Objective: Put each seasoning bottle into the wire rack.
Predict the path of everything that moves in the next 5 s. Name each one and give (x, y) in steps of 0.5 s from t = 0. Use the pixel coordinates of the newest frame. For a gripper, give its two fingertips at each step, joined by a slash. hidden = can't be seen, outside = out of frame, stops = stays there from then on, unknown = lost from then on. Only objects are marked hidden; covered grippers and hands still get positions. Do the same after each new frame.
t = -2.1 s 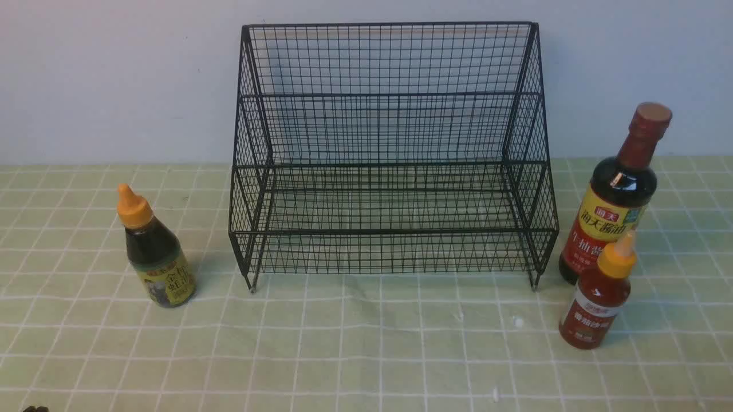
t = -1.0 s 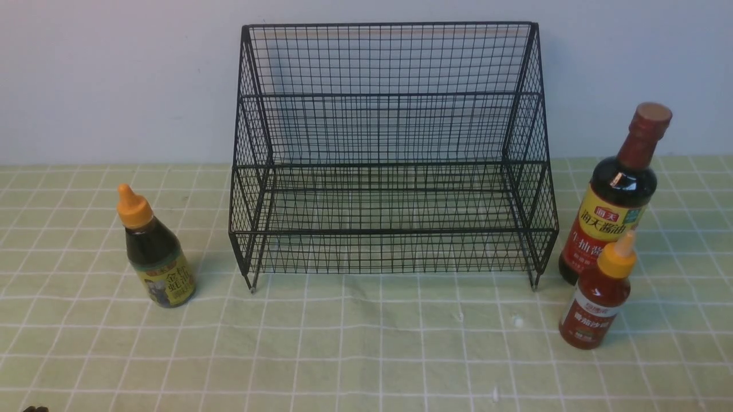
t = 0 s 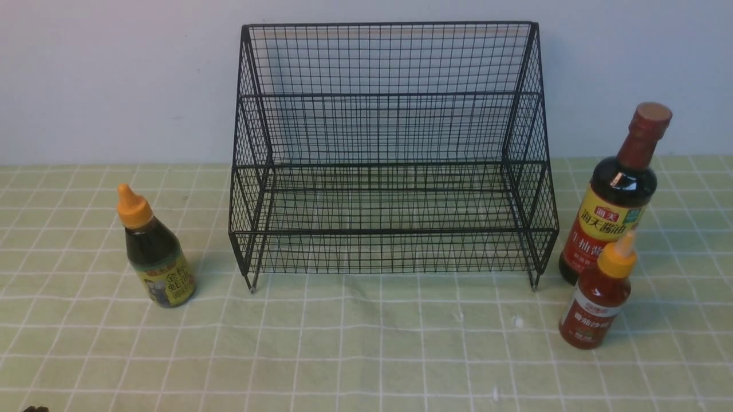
red ketchup squeeze bottle: (598, 298) (598, 298) (598, 298) (620, 277) (648, 250) (625, 219) (527, 179) (486, 183) (482, 215) stops
robot's right gripper: outside outside (655, 242)/(667, 240) (603, 255)/(653, 252) (617, 269)/(648, 265) (667, 93)/(705, 84) (487, 84)/(515, 72) (469, 146)/(493, 134) (468, 187)/(493, 177) (524, 127)/(572, 107) (661, 79)/(724, 65)

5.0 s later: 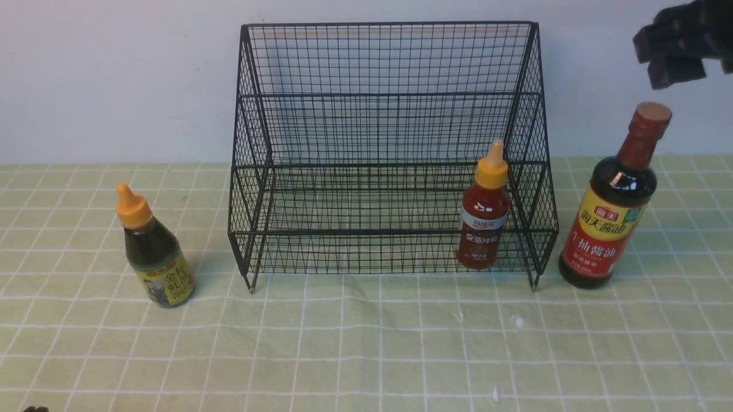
tall soy sauce bottle: (613, 203) (613, 203) (608, 201) (594, 101) (580, 1) (537, 42) (495, 82) (469, 120) (458, 135) stops
robot's right gripper: (661, 79)/(724, 65) (620, 134)/(673, 127) (613, 156)/(642, 151) (674, 44)/(710, 36) outside outside (500, 10)/(526, 4) (462, 70)/(485, 61) (440, 66)/(477, 53) outside outside

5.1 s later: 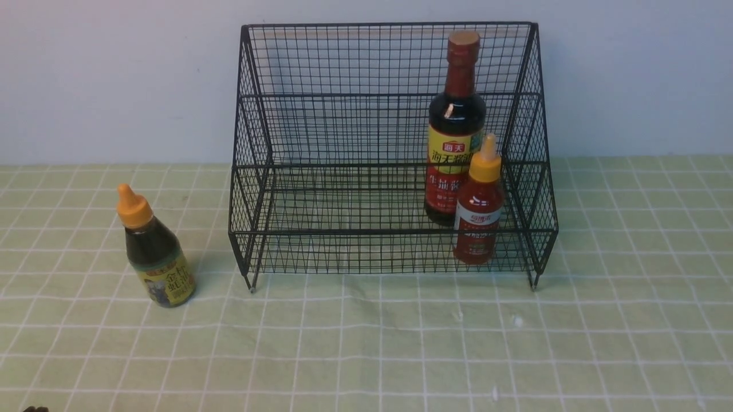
robot's left gripper: outside outside outside outside outside outside (18, 401)/(18, 401) outside (35, 283)/(35, 283) (69, 197)/(69, 197) (98, 175)/(140, 180)

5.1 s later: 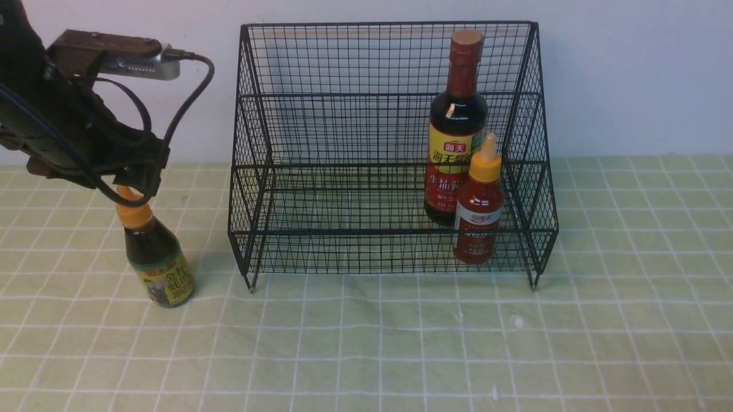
dark oyster sauce bottle with orange cap: (156, 252) (153, 255) (141, 223) (179, 144) (233, 147) (260, 177) (281, 195) (298, 209) stops
robot's left gripper: (103, 180)/(153, 185) (122, 210)/(168, 215) (115, 209)/(146, 212) (141, 55)/(176, 62) (214, 100)/(245, 109) (251, 126)/(278, 133) (280, 152)/(304, 161) (283, 180)/(308, 189) (253, 113)/(277, 120) (104, 2)/(104, 2) outside

